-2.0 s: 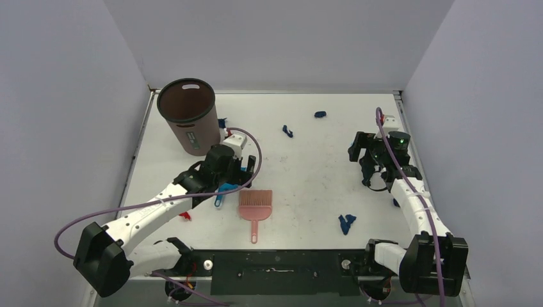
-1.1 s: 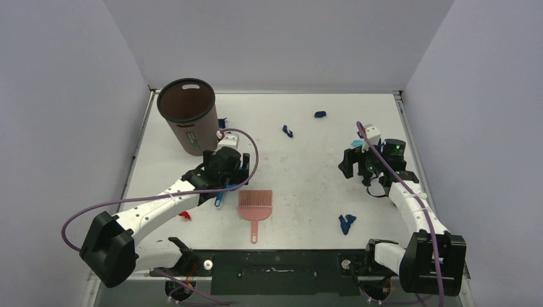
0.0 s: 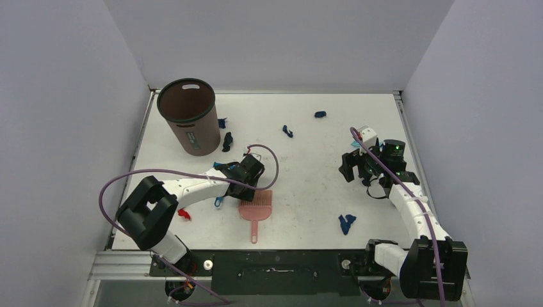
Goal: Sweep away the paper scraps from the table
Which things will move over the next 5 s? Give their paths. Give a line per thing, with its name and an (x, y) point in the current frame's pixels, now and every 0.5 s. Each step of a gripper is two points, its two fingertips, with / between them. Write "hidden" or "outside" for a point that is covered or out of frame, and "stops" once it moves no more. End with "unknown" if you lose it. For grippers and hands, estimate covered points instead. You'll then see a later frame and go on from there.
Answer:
pink hand brush: (255, 208) (255, 209) (256, 206) (258, 203) (259, 202) (264, 204) (271, 206) (276, 208) (278, 208) (281, 208) (282, 208)
robot's left gripper: (239, 194)/(248, 197) (245, 195)/(248, 196) (248, 189)/(249, 189) (237, 196)/(250, 197) (235, 208)/(244, 208) (244, 203)/(249, 203) (264, 201)/(271, 200) (253, 209)/(266, 214) (254, 214)/(264, 219) (261, 214)/(271, 220) (266, 216)/(275, 221)

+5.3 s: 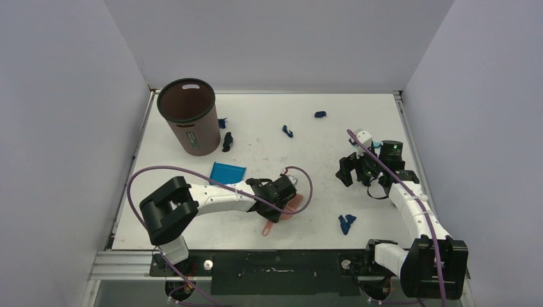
pink hand brush: (283, 209) (286, 198) (288, 186) (294, 174) (295, 167) (294, 168) (292, 169) (288, 180) (283, 192) (283, 200) (283, 206)
robot's left gripper: (271, 217)/(276, 219) (272, 215)/(277, 217) (280, 195)/(285, 195) (290, 183)/(294, 181) (297, 181)/(300, 178) (299, 181)/(301, 177) (299, 182)/(301, 178) (292, 179)/(304, 179) (268, 170)/(286, 187) (272, 180)/(283, 196) (282, 199)/(283, 201)
robot's right gripper: (337, 174)/(354, 161) (336, 173)/(354, 160) (326, 172)/(343, 158) (305, 182)/(318, 169) (292, 190)/(308, 178) (296, 187)/(307, 180) (304, 187)/(306, 186) (308, 193)/(310, 191) (304, 196)/(304, 194) (307, 203)/(307, 201) (310, 206)/(310, 203)

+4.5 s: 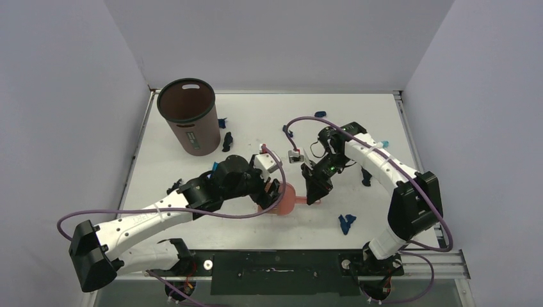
pink hand brush: (283, 199) (283, 206) (281, 211) (279, 208) (281, 205) (285, 204) (290, 204) (292, 200) (295, 190) (303, 171) (303, 172)
robot's left gripper: (272, 180)/(283, 195) (282, 199)/(283, 201) (276, 205)/(277, 207) (272, 199)/(273, 200) (273, 199)/(274, 200) (278, 198)/(279, 198) (282, 198)/(283, 199) (285, 197)/(286, 197) (256, 181)/(269, 181) (209, 200)/(228, 200) (209, 195)/(227, 193)
robot's right gripper: (307, 203)/(307, 201) (310, 205)/(310, 203) (311, 205)/(310, 188) (312, 201)/(310, 188) (313, 193)/(311, 182) (313, 192)/(310, 183) (313, 192)/(311, 186) (312, 190)/(312, 189) (315, 184)/(316, 182) (322, 170)/(323, 168) (323, 170)/(325, 168)

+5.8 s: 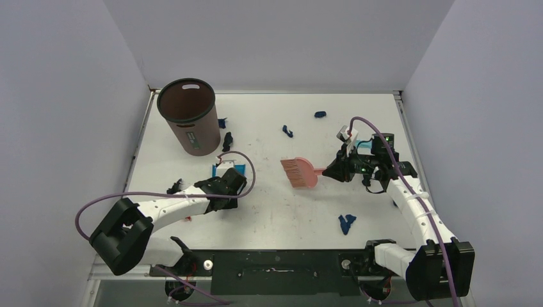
pink hand brush: (303, 172) (306, 171) (334, 164) (351, 175) (370, 179) (367, 189) (360, 193) (352, 193) (371, 176) (409, 174) (407, 184)
blue dustpan: (228, 180) (232, 179) (252, 177) (274, 200) (298, 220) (311, 228) (326, 228) (339, 223) (344, 216) (344, 218) (344, 221)
robot's left gripper: (224, 202)/(231, 202) (227, 203)/(232, 203) (240, 198)/(245, 200) (247, 212)/(252, 216) (270, 226)/(272, 231) (282, 231)/(284, 236) (298, 233)/(300, 238) (312, 229)/(315, 234) (315, 224)/(318, 229) (316, 221)/(319, 226) (317, 226)/(319, 231)
robot's right gripper: (323, 172)/(324, 170) (323, 172)/(325, 170) (347, 158)/(349, 155) (360, 175)/(361, 172) (384, 174)/(388, 172) (375, 183)/(378, 182) (362, 189)/(365, 187) (358, 185)/(361, 184) (373, 162)/(376, 160) (425, 170)/(429, 168) (408, 181)/(411, 179)

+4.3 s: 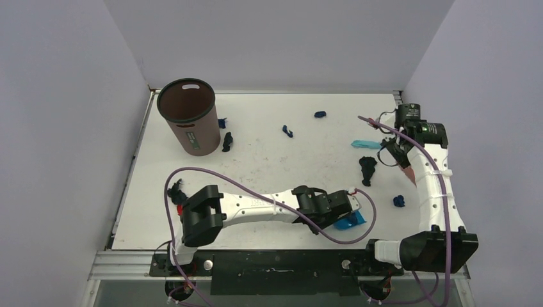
pink hand brush: (408, 170) (411, 182) (384, 185) (363, 184) (370, 187) (383, 191) (373, 191) (363, 181) (389, 198) (382, 201) (371, 200)
round dark blue paper scrap: (399, 201) (399, 201) (385, 210) (376, 215) (374, 215) (374, 215) (372, 220) (372, 221) (372, 221) (369, 222) (359, 226)
long black paper scrap: (367, 170) (367, 170) (363, 170) (356, 170) stops
robot's right gripper: (407, 164)/(411, 162) (422, 180)/(425, 178) (389, 181)/(392, 179) (368, 182)/(370, 181) (395, 168)/(398, 167) (397, 186)/(401, 185) (379, 186)/(383, 185) (372, 178)/(375, 176) (393, 191)/(397, 189) (381, 194)/(384, 193) (374, 191)/(377, 190)

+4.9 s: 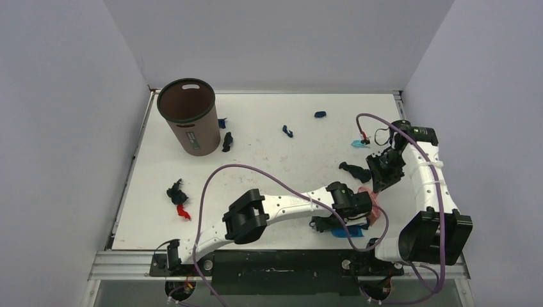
pink hand brush: (371, 201) (371, 189) (374, 174) (376, 157) (378, 141) (363, 145) (346, 158) (341, 167) (347, 176) stops
blue dustpan: (343, 224) (339, 216) (336, 207) (332, 202) (328, 196) (327, 194) (325, 192) (323, 191) (324, 195) stops
round dark blue paper scrap: (360, 226) (350, 221) (341, 213) (339, 207) (338, 201) (336, 198) (332, 196) (329, 196) (329, 201) stops
long black paper scrap: (356, 172) (356, 172) (356, 172) (356, 172) (356, 172) (356, 172) (349, 180) (340, 192) (336, 204) stops
light blue paper scrap: (370, 144) (370, 144) (370, 144) (369, 144) (369, 144) (354, 152) hidden hidden (336, 189) stops
robot's left gripper: (313, 223)/(314, 228) (315, 223)/(316, 228) (307, 217)/(310, 222) (305, 210)/(307, 215) (303, 204)/(305, 208) (301, 204)/(303, 208) (299, 198)/(302, 202) (299, 197)/(302, 201) (299, 190)/(307, 201) (298, 199)/(305, 211) (297, 203)/(302, 212)
robot's right gripper: (375, 191)/(378, 190) (370, 187)/(373, 186) (381, 165)/(384, 163) (388, 139)/(390, 137) (379, 125)/(382, 122) (364, 141)/(367, 139) (343, 162)/(345, 161) (344, 162)/(347, 160) (356, 167)/(359, 166) stops

